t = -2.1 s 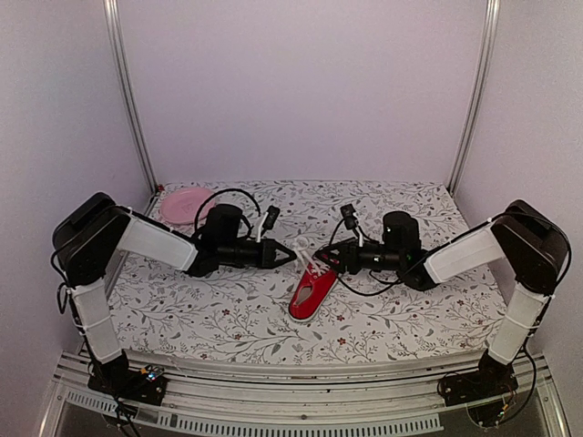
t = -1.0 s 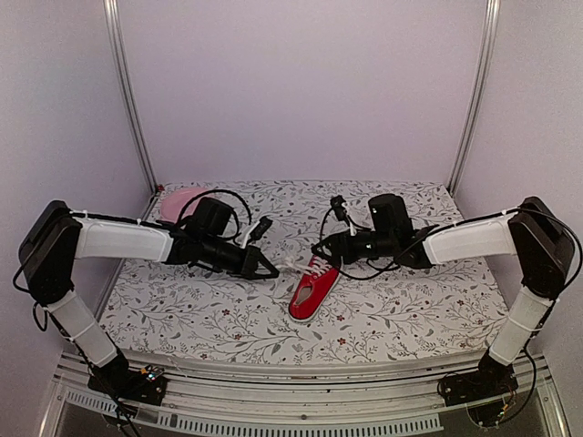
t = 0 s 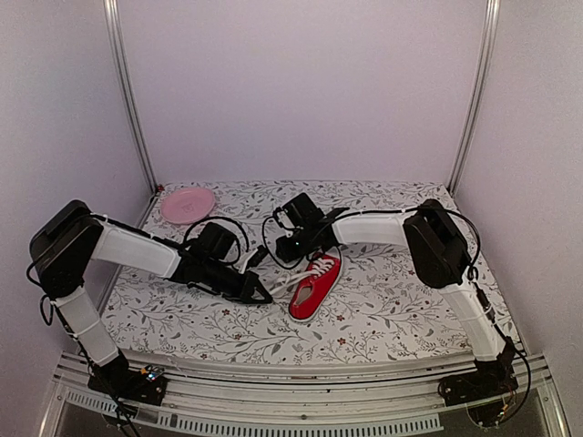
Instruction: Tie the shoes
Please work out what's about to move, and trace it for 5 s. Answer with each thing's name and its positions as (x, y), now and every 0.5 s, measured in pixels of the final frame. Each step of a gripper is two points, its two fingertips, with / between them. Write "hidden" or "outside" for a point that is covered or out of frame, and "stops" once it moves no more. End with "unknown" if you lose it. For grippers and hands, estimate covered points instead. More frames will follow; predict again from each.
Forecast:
robot's left gripper: (271, 301)/(271, 301) (272, 300)/(272, 300) (277, 290)/(277, 290) (280, 305)/(280, 305) (290, 313)/(291, 313) (293, 313)/(293, 313) (293, 313)/(293, 313) (291, 313)/(292, 313) (287, 305)/(287, 305) (268, 264)/(268, 264) (274, 244)/(275, 244)
robot's right gripper: (279, 255)/(289, 251) (290, 251)/(290, 251) (338, 211)/(339, 211) (304, 241)/(314, 238) (284, 258)/(296, 254) (280, 259)/(290, 256) (287, 254)/(287, 253) (304, 236)/(304, 236) (363, 224)/(364, 224) (412, 248)/(412, 248) (387, 229)/(387, 229)

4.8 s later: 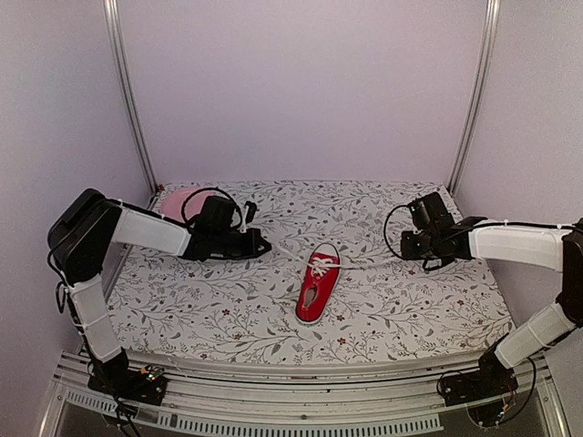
robot's left gripper: (269, 248)/(269, 248) (283, 233)/(283, 233) (288, 231)/(288, 231) (292, 229)/(293, 229) (294, 229)/(295, 229) (296, 265)/(306, 270) (298, 282)/(308, 289) (302, 294)/(308, 299) (300, 293)/(300, 293) (285, 282)/(285, 282) (269, 286)/(269, 286)
robot's right gripper: (410, 246)/(410, 246) (298, 239)/(298, 239) (268, 231)/(285, 221) (295, 230)/(307, 226) (295, 229)/(295, 229) (305, 231)/(305, 231) (307, 228)/(307, 228) (308, 229)/(308, 229) (325, 228)/(325, 228) (358, 242)/(358, 242) (375, 277)/(375, 277)

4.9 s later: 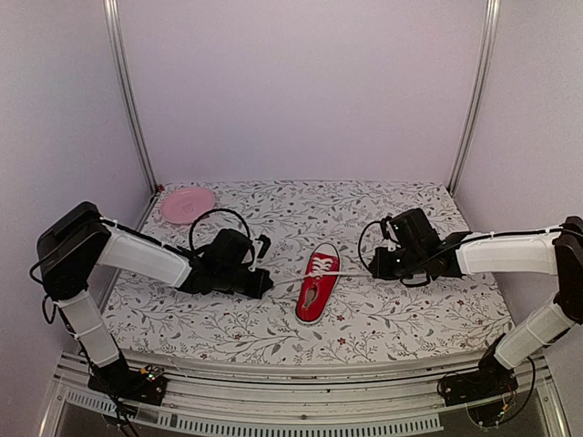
robot's left gripper: (270, 284)/(271, 284) (269, 288)/(269, 288) (271, 287)/(272, 287) (286, 289)/(292, 293) (292, 292)/(299, 297) (294, 294)/(299, 297) (296, 298)/(300, 301) (304, 285)/(304, 285) (308, 277)/(308, 278) (306, 284)/(307, 284) (307, 285)/(308, 285)
robot's right gripper: (371, 267)/(371, 267) (382, 285)/(382, 285) (397, 272)/(398, 272) (395, 280)/(395, 280) (394, 278)/(394, 278) (393, 277)/(393, 277) (390, 267)/(390, 267) (380, 238)/(380, 238) (304, 235)/(315, 236) (314, 253)/(325, 251) (307, 274)/(316, 273)

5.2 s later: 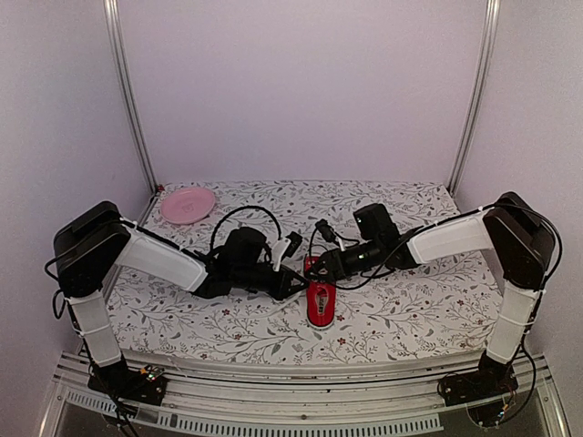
robot's left gripper: (308, 285)/(308, 285) (308, 285)/(308, 286) (278, 260)/(290, 266) (269, 255)/(282, 262) (274, 263)/(281, 268) (270, 272)/(271, 272) (299, 289)/(299, 289) (341, 298)/(342, 298) (308, 291)/(321, 294) (298, 267)/(309, 271) (310, 262)/(320, 266)
robot's right gripper: (307, 275)/(314, 274) (306, 274)/(307, 274) (311, 270)/(311, 270) (312, 271)/(312, 271) (312, 271)/(312, 271) (312, 268)/(312, 268) (312, 262)/(312, 262) (313, 257)/(313, 257) stops

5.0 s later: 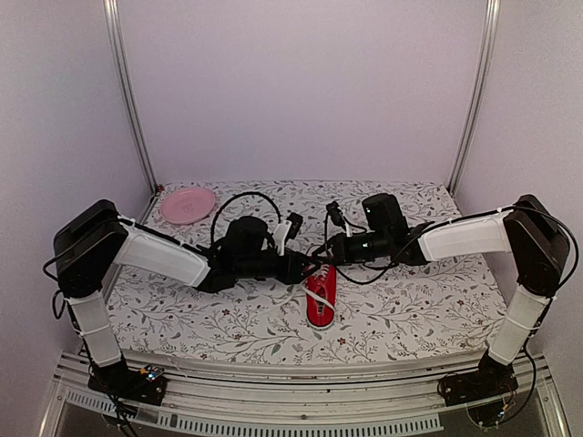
robot's left gripper: (310, 262)/(320, 266) (318, 263)/(324, 265) (321, 263)/(321, 263) (320, 263)/(321, 264) (320, 264)/(321, 264) (320, 264)/(321, 264) (320, 264)/(321, 264) (315, 276)/(315, 276) (309, 280)/(313, 282) (291, 268)/(300, 269) (297, 278)/(305, 277)
robot's right gripper: (314, 256)/(314, 256) (315, 255)/(315, 255) (320, 255)/(330, 253) (313, 294)/(322, 288) (310, 301)/(318, 296) (318, 293)/(318, 292) (338, 271)/(339, 271) (325, 264)/(325, 264) (324, 273)/(324, 273) stops

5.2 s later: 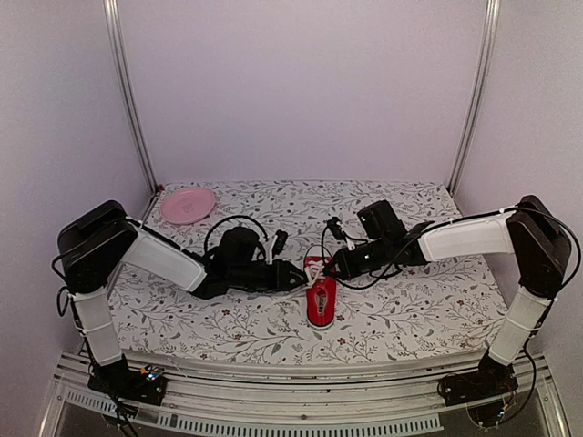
robot's left gripper: (301, 281)/(308, 279) (310, 286)/(311, 285) (308, 278)/(309, 278) (305, 273)/(305, 272) (304, 273)/(304, 273) (308, 268)/(309, 268) (310, 267)/(310, 267) (309, 268)/(309, 268) (306, 272)/(306, 271) (307, 271)/(308, 271) (302, 277)/(302, 277)
robot's right gripper: (325, 272)/(326, 271) (325, 270)/(326, 270) (321, 264)/(321, 264) (318, 265)/(318, 265) (328, 287)/(328, 287) (329, 280)/(329, 280) (318, 270)/(318, 270) (313, 273)/(314, 272) (310, 277)/(311, 277) stops

